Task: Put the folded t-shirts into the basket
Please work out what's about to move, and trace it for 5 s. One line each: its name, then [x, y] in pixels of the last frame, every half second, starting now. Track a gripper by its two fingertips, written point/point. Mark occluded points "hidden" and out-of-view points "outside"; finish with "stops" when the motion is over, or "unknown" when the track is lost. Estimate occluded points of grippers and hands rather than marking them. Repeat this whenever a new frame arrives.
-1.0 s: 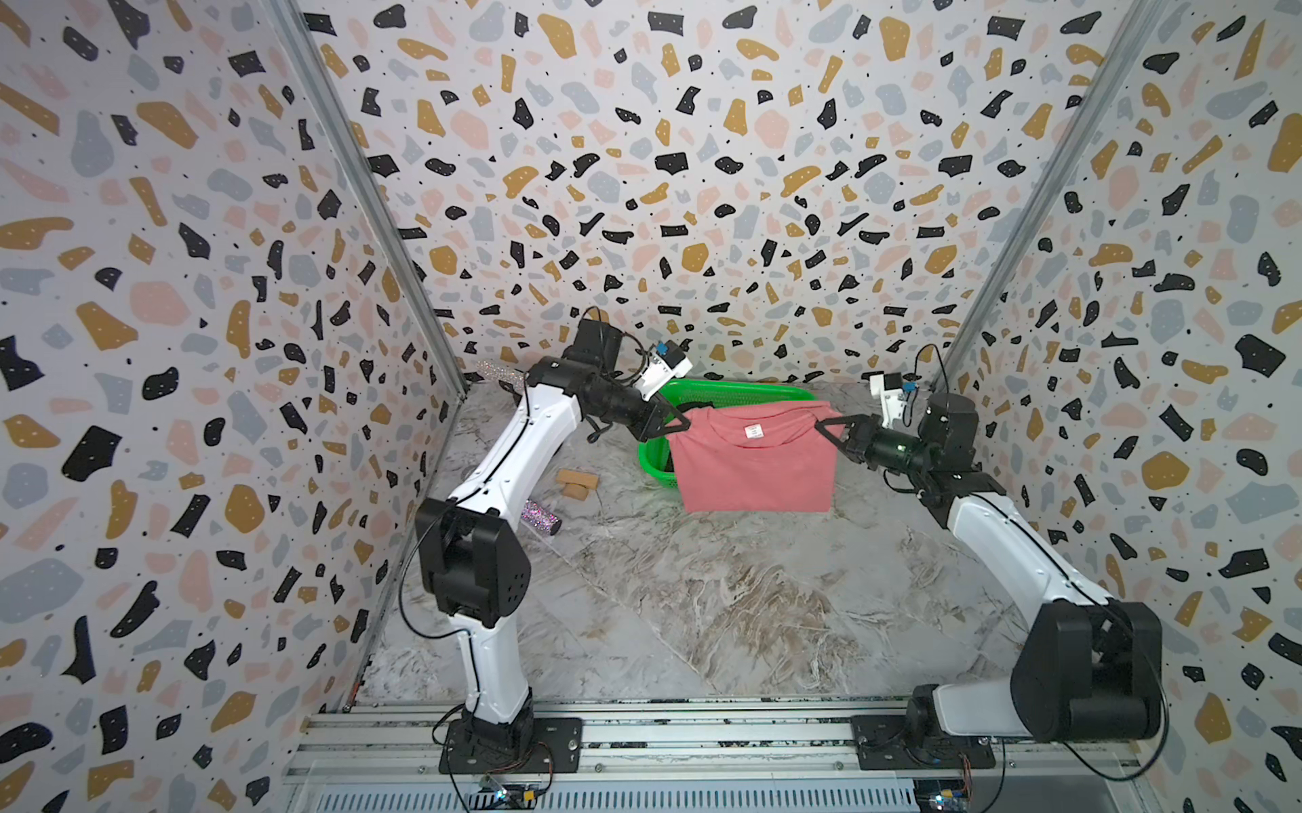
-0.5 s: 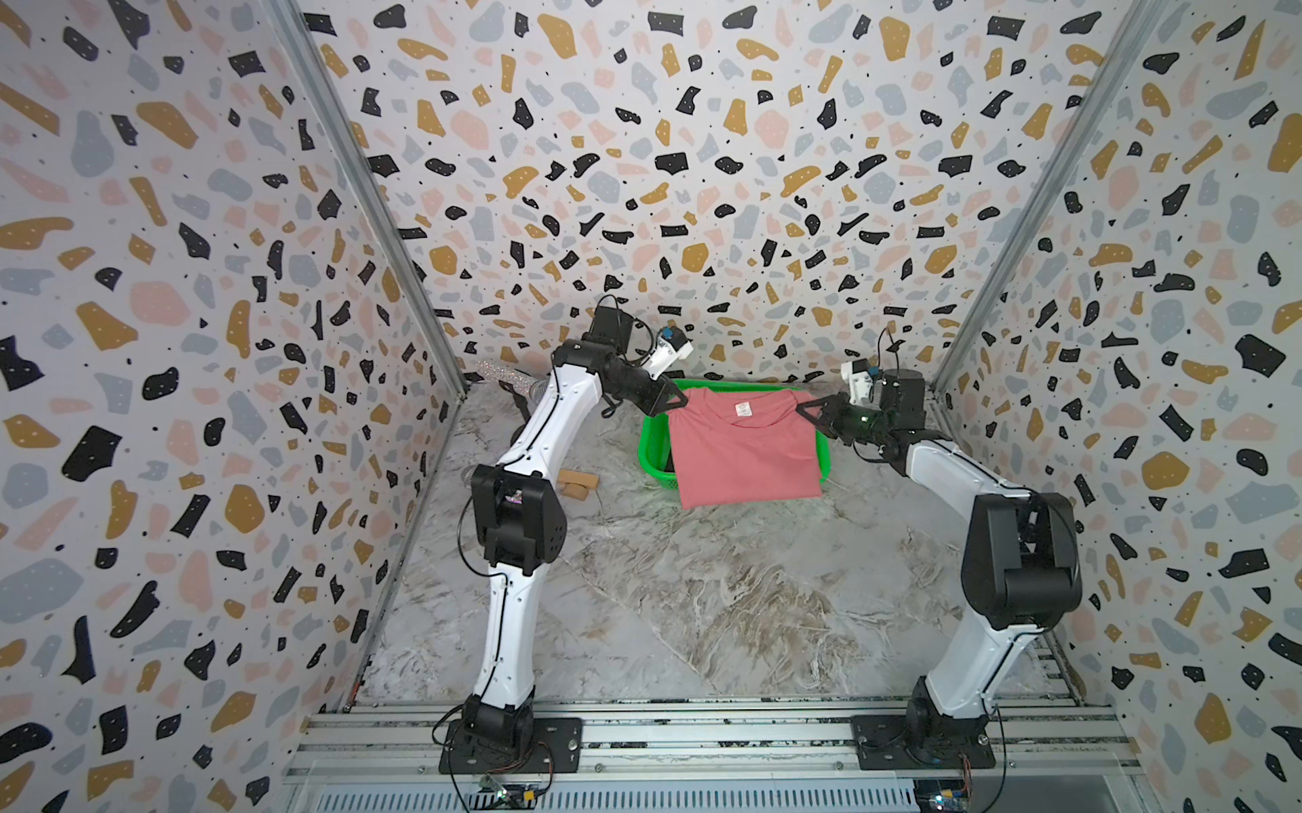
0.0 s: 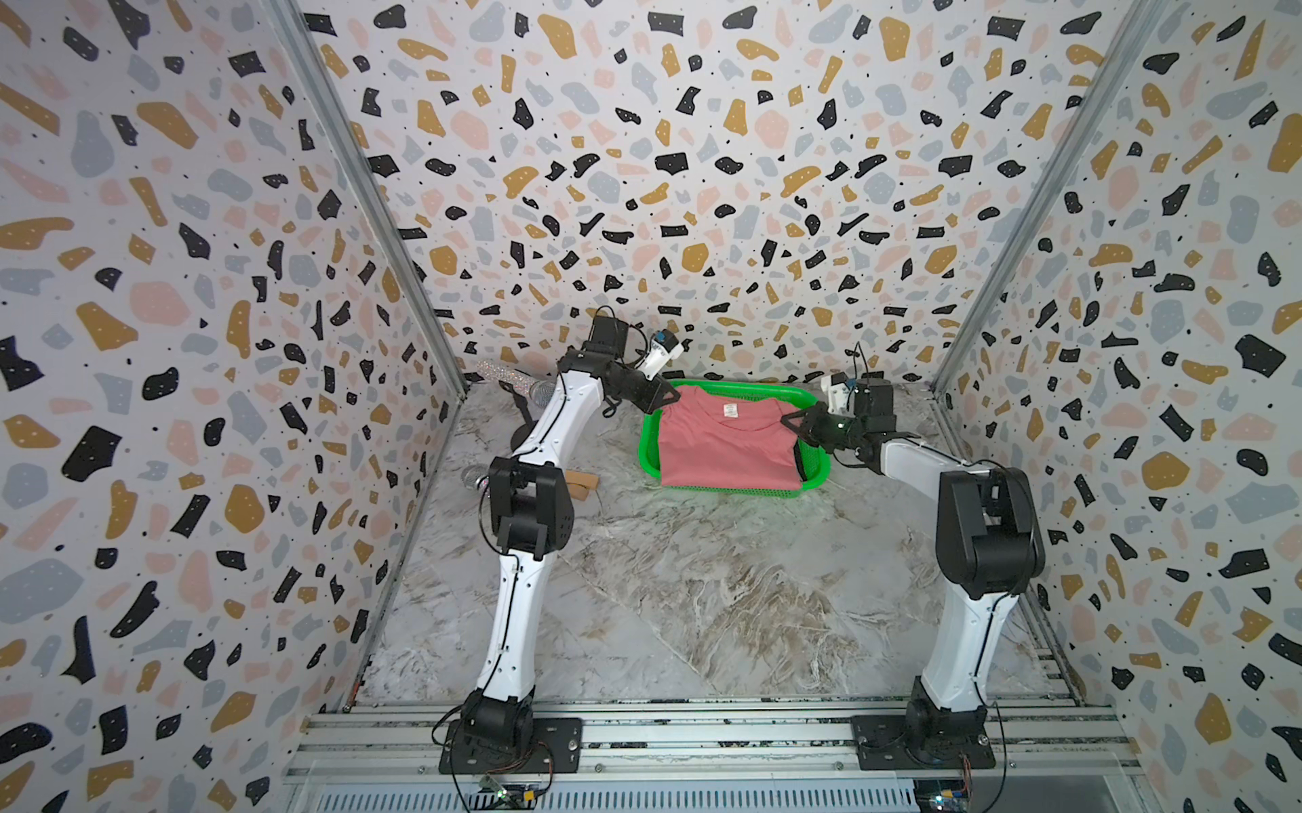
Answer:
robot's left gripper: [678, 396]/[679, 397] [683, 392]/[684, 392] [674, 384]/[695, 395] [666, 394]/[688, 407] [690, 454]/[699, 462] [686, 468]/[695, 475] [681, 471]/[695, 481] [618, 394]/[655, 418] [522, 497]/[571, 499] [527, 508]/[574, 509] [536, 502]/[584, 508]
robot's right gripper: [784, 418]/[785, 419] [783, 412]/[784, 413] [783, 408]/[794, 418] [781, 402]/[799, 410] [737, 449]/[740, 450] [746, 471]/[749, 472] [769, 477]/[775, 479] [805, 408]/[846, 408] [860, 501]/[918, 496] [855, 523]/[908, 520] [855, 506]/[906, 505]

